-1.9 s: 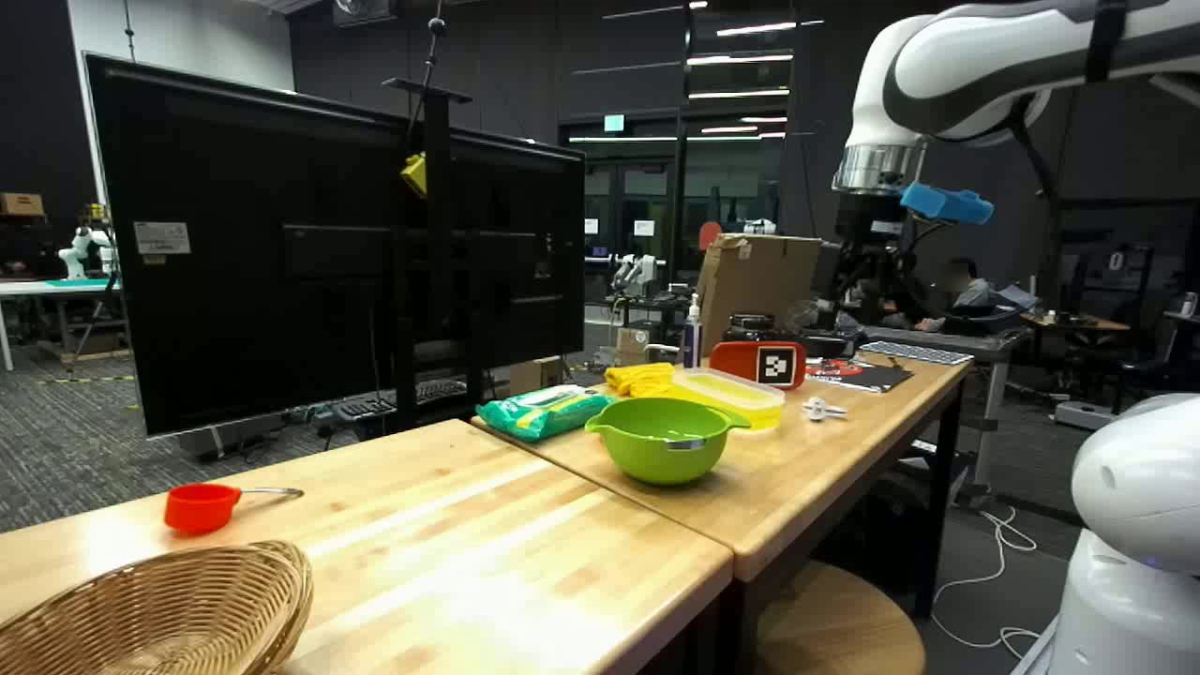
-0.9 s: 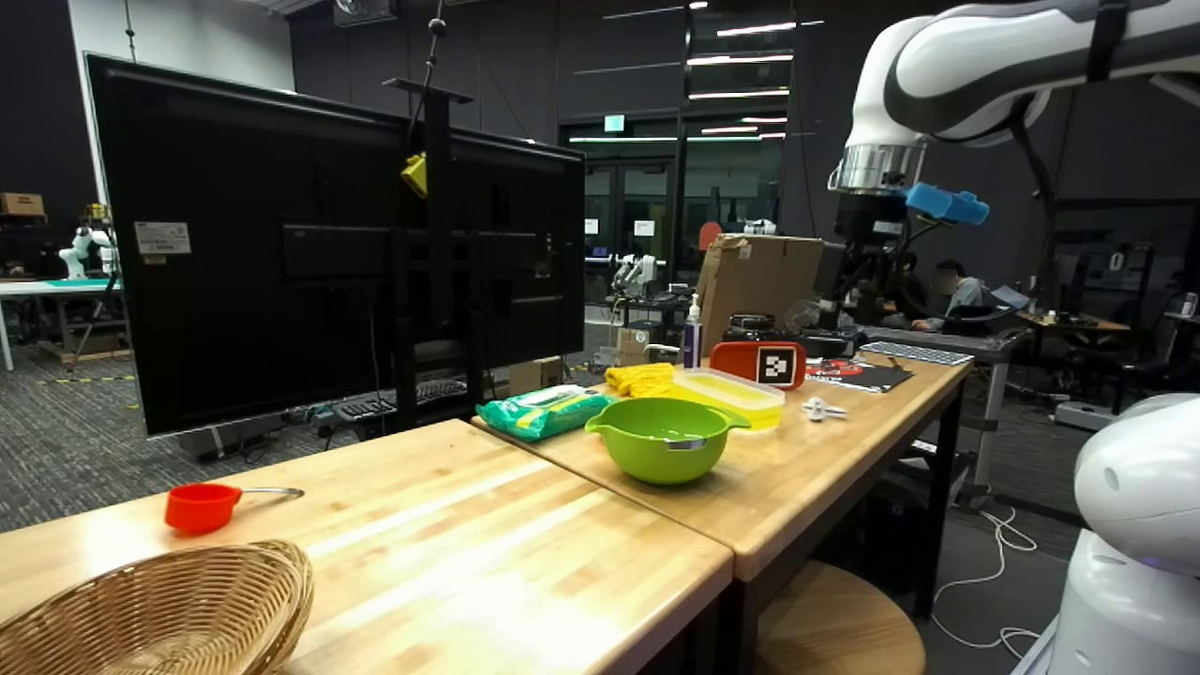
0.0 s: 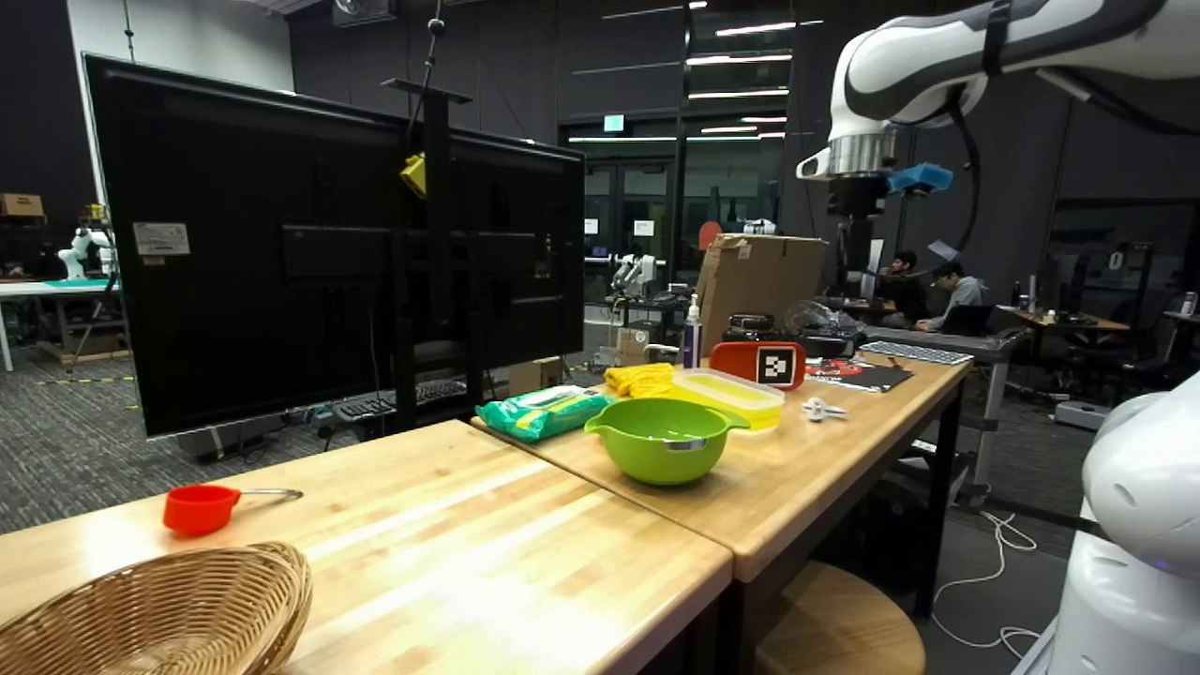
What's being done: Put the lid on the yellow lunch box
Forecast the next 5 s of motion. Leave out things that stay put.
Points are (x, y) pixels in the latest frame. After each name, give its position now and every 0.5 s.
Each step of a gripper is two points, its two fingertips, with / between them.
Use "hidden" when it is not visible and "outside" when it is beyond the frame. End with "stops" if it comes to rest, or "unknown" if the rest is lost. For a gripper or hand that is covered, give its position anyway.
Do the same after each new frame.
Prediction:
gripper: (840, 294)/(848, 300) (835, 291)/(844, 297) (824, 300)/(836, 306) (795, 307)/(818, 313) (792, 294)/(819, 299) (790, 295)/(817, 299) (772, 310)/(798, 316) (749, 311)/(774, 318) (732, 308)/(754, 316) (731, 310)/(753, 318) (728, 324)/(750, 332)

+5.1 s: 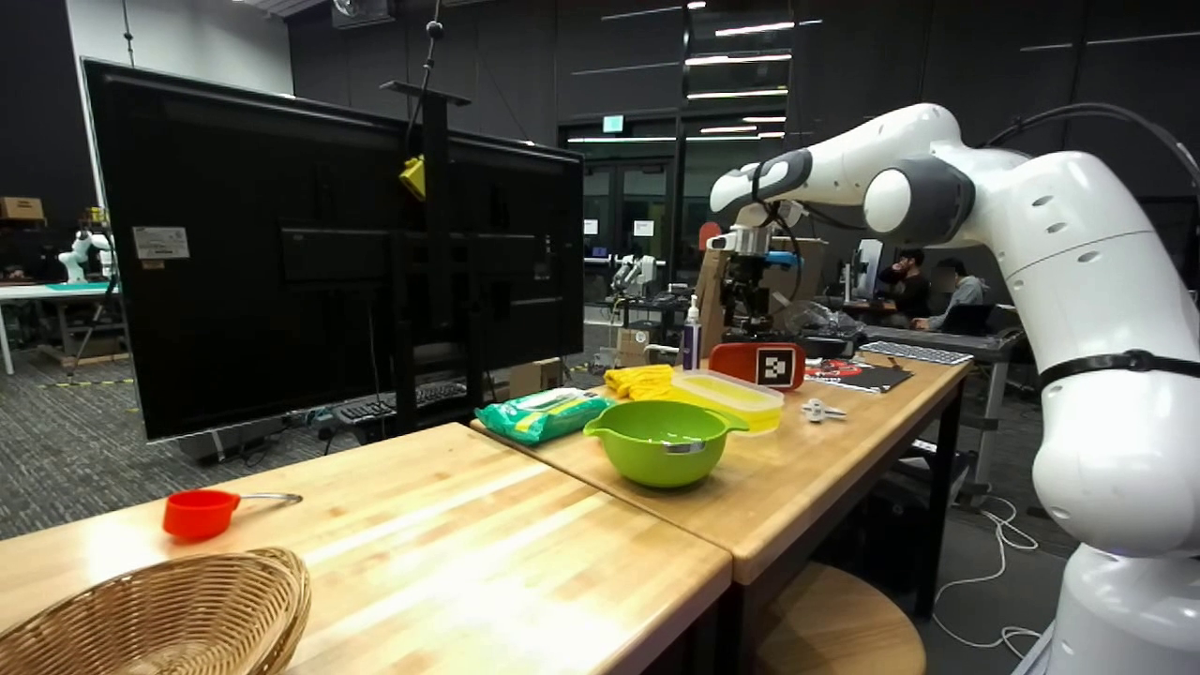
gripper: (728, 326)/(750, 333) (727, 330)/(749, 338) (722, 338)/(743, 346) (719, 344)/(741, 351) (721, 346)/(743, 354) (721, 350)/(742, 358) (723, 356)/(740, 363) (729, 361)/(734, 364) (729, 359)/(732, 360) (729, 351)/(732, 352) (732, 343)/(735, 344)

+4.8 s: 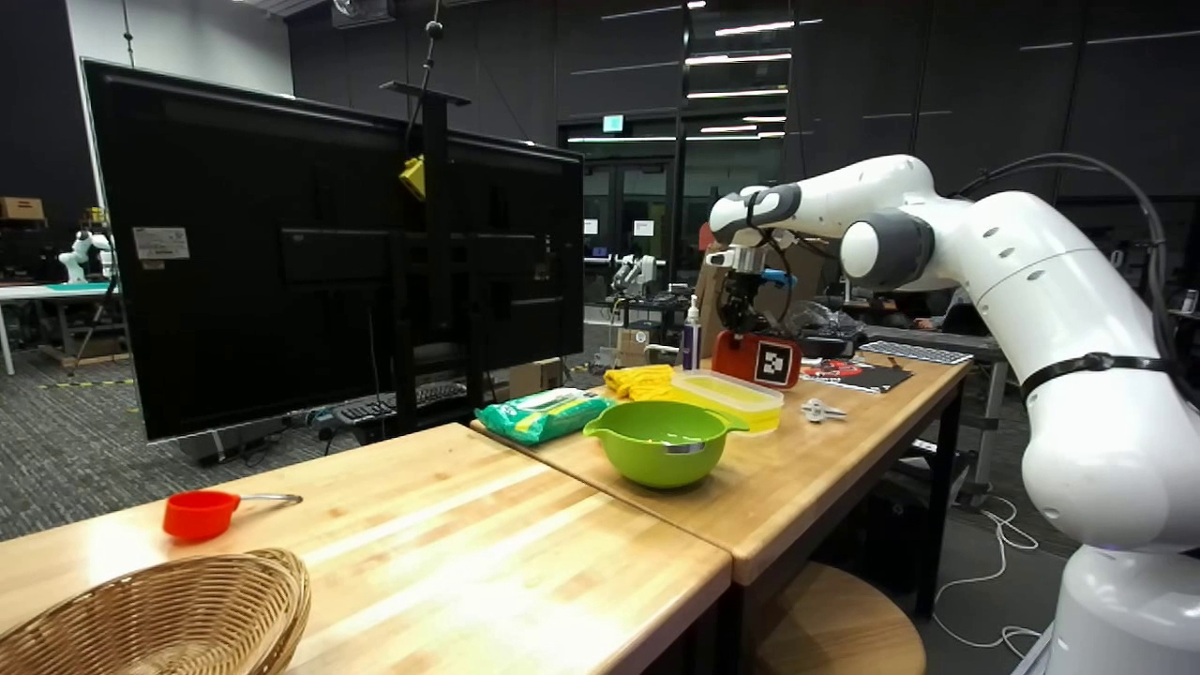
red lid with marker tag: (756, 360) (753, 357) (748, 354) (753, 352) (763, 346) (771, 328) (781, 313) (794, 311) (805, 312) (824, 313) (818, 325)
gripper: (730, 347)/(733, 348) (733, 339)/(736, 341) (732, 334)/(735, 335) (738, 330)/(741, 331) (759, 327)/(762, 328) (765, 301)/(767, 301) (772, 287)/(775, 288) (784, 286)/(787, 285) (792, 290)/(796, 287) (807, 293)/(811, 289) (799, 306)/(804, 302)

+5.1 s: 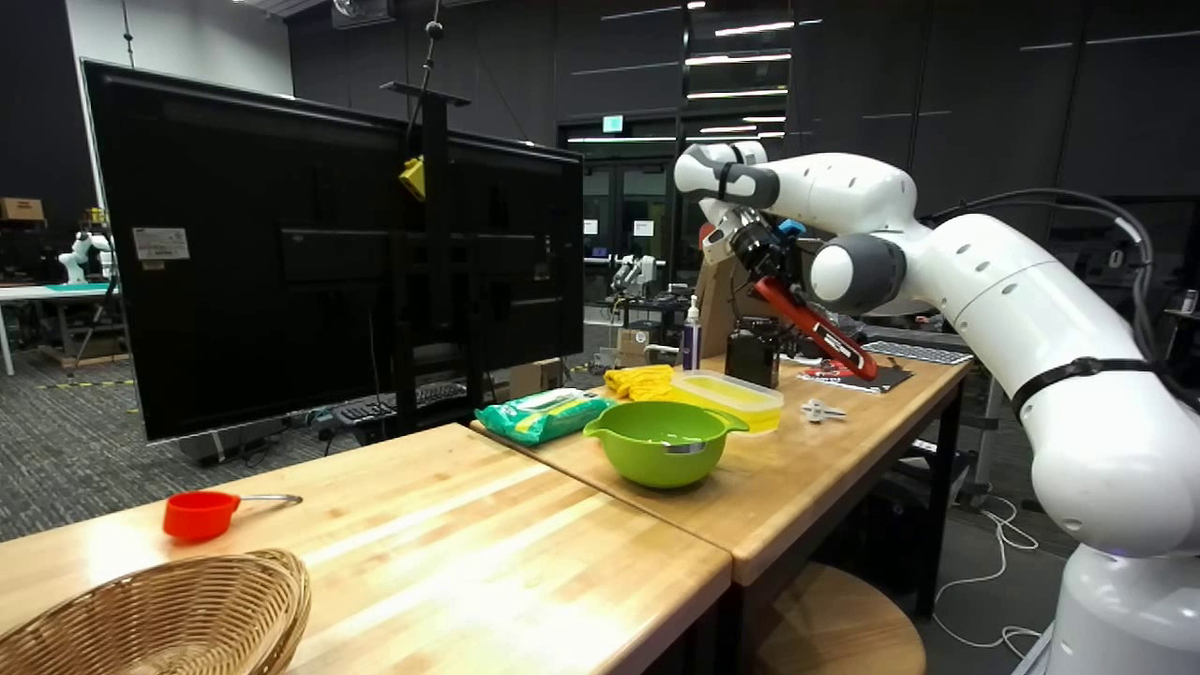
red lid with marker tag: (816, 328) (810, 342) (806, 354) (782, 367) (771, 371) (771, 367) (771, 366) (775, 360) (772, 350) (758, 335) (760, 322)
gripper: (796, 310)/(800, 305) (787, 325)/(791, 320) (782, 338)/(787, 333) (759, 349)/(764, 345) (749, 352)/(754, 349) (750, 350)/(755, 346) (750, 349)/(754, 345) (752, 346)/(757, 342) (751, 336)/(756, 332) (738, 315)/(743, 312) (746, 297)/(752, 294)

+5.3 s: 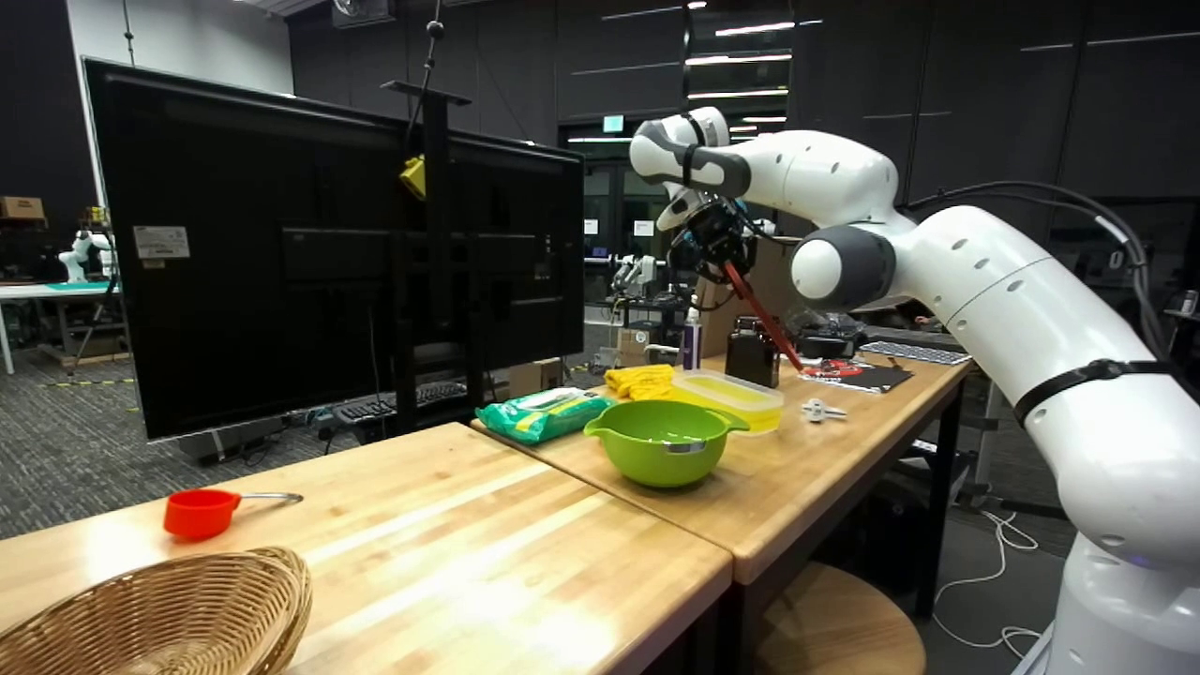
red lid with marker tag: (761, 315) (744, 326) (747, 333) (742, 340) (714, 341) (694, 337) (702, 331) (721, 326) (750, 324) (770, 324) (774, 328)
gripper: (744, 297)/(750, 294) (725, 305)/(732, 302) (727, 311)/(733, 308) (726, 318)/(733, 316) (700, 318)/(706, 316) (689, 316)/(694, 315) (700, 308)/(705, 307) (717, 301)/(722, 300) (747, 301)/(752, 299) (765, 302)/(769, 299) (764, 305)/(769, 302)

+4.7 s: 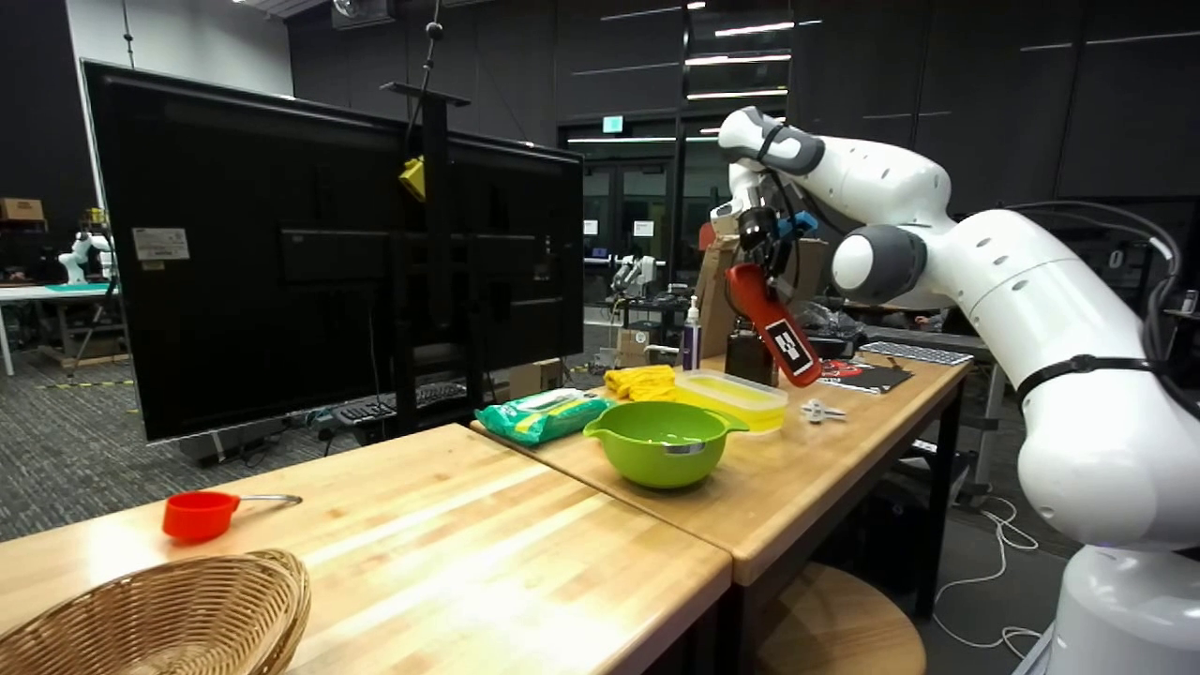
red lid with marker tag: (774, 324) (774, 330) (783, 336) (792, 341) (780, 347) (762, 350) (754, 347) (747, 338) (741, 333) (735, 328) (729, 326)
gripper: (766, 302)/(770, 299) (764, 306)/(768, 303) (770, 314)/(774, 311) (777, 320)/(781, 316) (769, 326)/(773, 322) (753, 328)/(758, 326) (744, 323)/(749, 321) (735, 314)/(740, 312) (729, 308)/(735, 306) (724, 302)/(730, 301) (719, 301)/(725, 300)

